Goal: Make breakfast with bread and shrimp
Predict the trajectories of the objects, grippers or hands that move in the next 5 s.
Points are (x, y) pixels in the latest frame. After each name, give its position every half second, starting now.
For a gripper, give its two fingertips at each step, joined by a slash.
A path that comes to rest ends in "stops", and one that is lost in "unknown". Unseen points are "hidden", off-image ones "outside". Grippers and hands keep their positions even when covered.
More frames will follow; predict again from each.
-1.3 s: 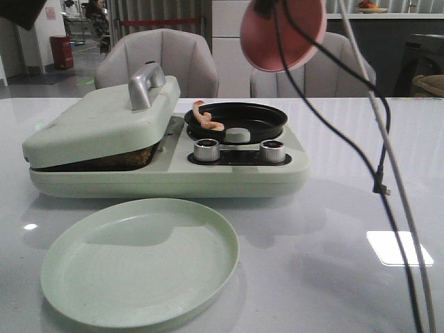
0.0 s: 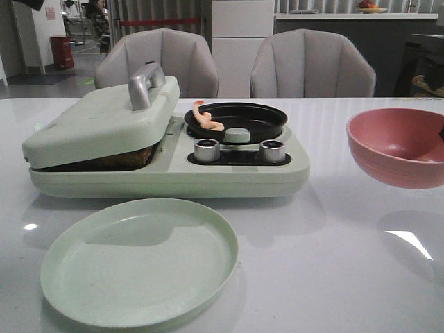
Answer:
pink bowl: (402, 146) (396, 180) (396, 185) stops
robot's right gripper: outside (440, 172)/outside (430, 166)/outside (434, 55)/outside outside outside stops

